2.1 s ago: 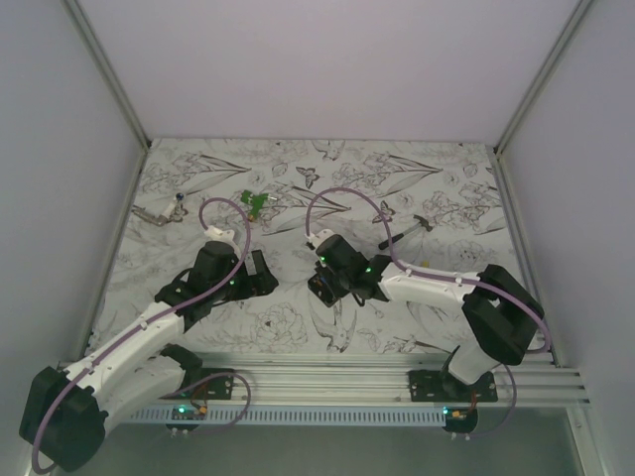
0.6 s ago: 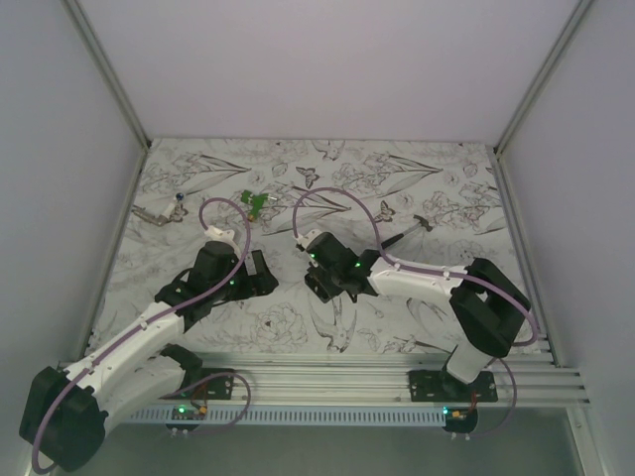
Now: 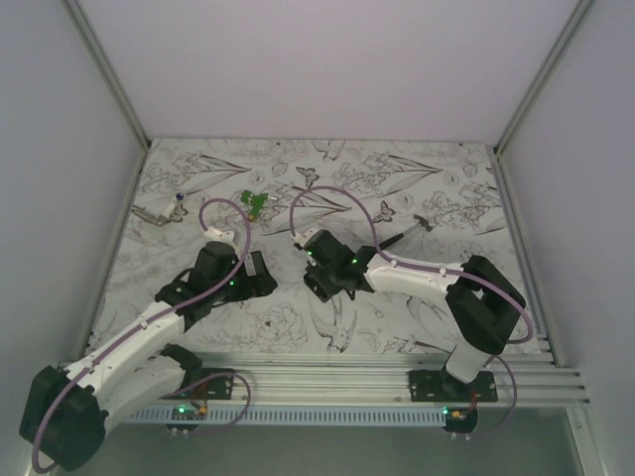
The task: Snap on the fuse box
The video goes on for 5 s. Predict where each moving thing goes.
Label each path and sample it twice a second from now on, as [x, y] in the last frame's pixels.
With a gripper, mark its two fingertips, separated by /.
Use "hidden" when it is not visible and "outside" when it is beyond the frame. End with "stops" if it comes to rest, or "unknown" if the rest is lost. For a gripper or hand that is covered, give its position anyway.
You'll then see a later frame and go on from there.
robot's left gripper: [245, 288]/[275, 282] [249, 287]/[278, 280] [278, 288]/[290, 282] [294, 285]/[298, 283] [296, 283]/[299, 281] stops

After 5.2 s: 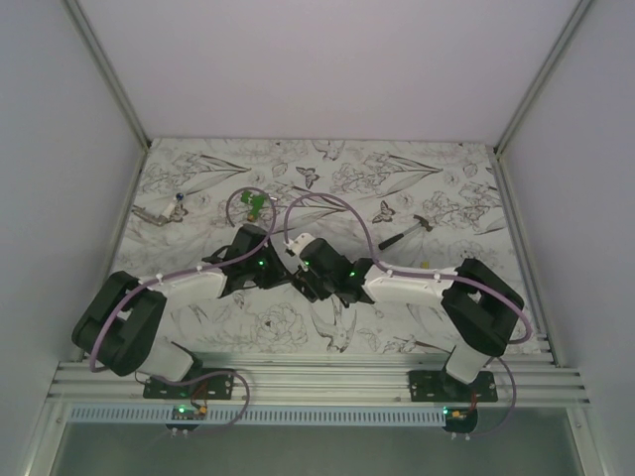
robot's left gripper: [290, 279]/[293, 277] [287, 278]/[290, 277] [287, 278]/[290, 277] [286, 278]/[291, 275] [272, 279]/[284, 273] [261, 284]/[282, 276] [258, 286]/[282, 277] [259, 288]/[283, 279] [260, 288]/[284, 279] [263, 290]/[285, 280] [270, 290]/[286, 283]

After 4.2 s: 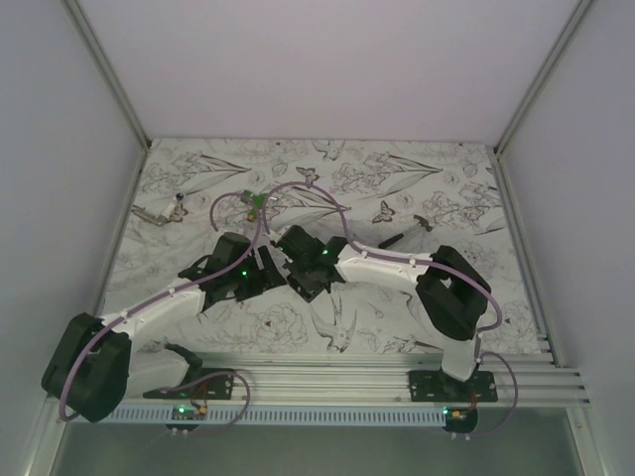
black fuse box: [309, 281] [311, 285] [313, 289] [315, 291] [315, 289] [315, 288] [315, 289] [315, 293] [315, 293] [313, 291] [312, 288]
robot's left gripper: [262, 291]/[284, 281] [265, 290]/[285, 281] [275, 291]/[291, 284] [285, 291]/[297, 285] [293, 290]/[297, 288] [296, 286]/[299, 284] [293, 290]/[296, 288] [291, 292]/[299, 287] [287, 289]/[300, 282] [289, 295]/[298, 290] [294, 292]/[297, 290]
robot's right gripper: [310, 284]/[310, 284] [312, 288]/[312, 288] [314, 293]/[316, 291] [318, 295]/[318, 295] [316, 294]/[316, 294] [318, 292]/[318, 292] [316, 294]/[316, 294] [313, 295]/[317, 292] [315, 294]/[315, 293] [311, 294]/[311, 294] [310, 290]/[310, 290]

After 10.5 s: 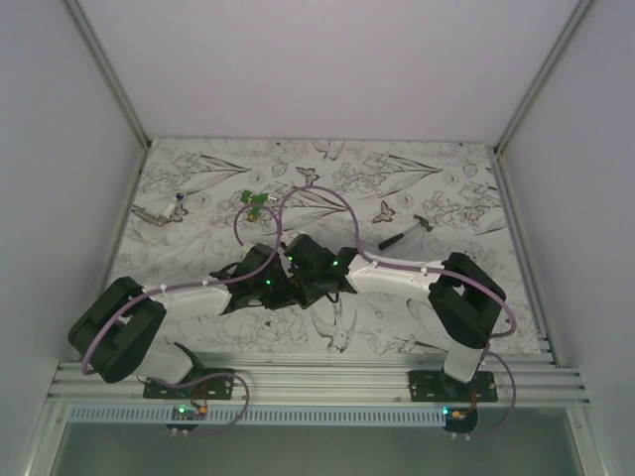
small yellow fuse: hidden [425, 265] hidden hidden hidden [425, 265] hidden hidden [368, 297] [367, 297] hidden
robot's left gripper: [296, 301]/[301, 298] [296, 301]/[301, 299] [296, 300]/[303, 297] [278, 291]/[293, 283] [255, 291]/[278, 280] [253, 294]/[277, 282] stops
robot's right gripper: [310, 295]/[310, 295] [310, 294]/[310, 294] [316, 291]/[318, 289] [333, 272]/[350, 264] [405, 259]/[426, 262] [418, 263]/[427, 265] [404, 267]/[409, 268] [362, 298]/[369, 294] [358, 294]/[375, 287] [359, 296]/[378, 290] [366, 302]/[387, 297]

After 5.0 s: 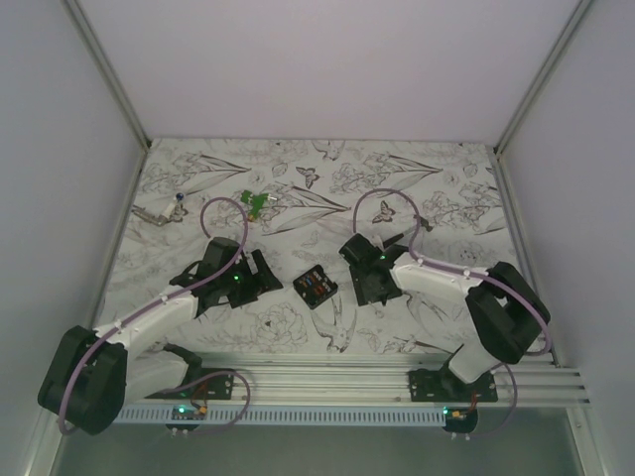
robot's left gripper: [257, 297]/[281, 285] [257, 295]/[281, 283] [257, 296]/[281, 284] [257, 296]/[281, 284] [257, 296]/[281, 284] [257, 296]/[281, 284] [259, 298]/[284, 286] [262, 300]/[286, 289] [271, 299]/[295, 292] [288, 279]/[305, 277] [297, 272]/[306, 272]
robot's right gripper: [366, 302]/[387, 297] [358, 292]/[379, 288] [368, 300]/[390, 295] [362, 300]/[380, 295] [365, 298]/[377, 293] [365, 296]/[373, 293] [365, 296]/[373, 293] [366, 297]/[372, 294] [358, 289]/[363, 288] [325, 271]/[330, 271] [307, 266]/[312, 267]

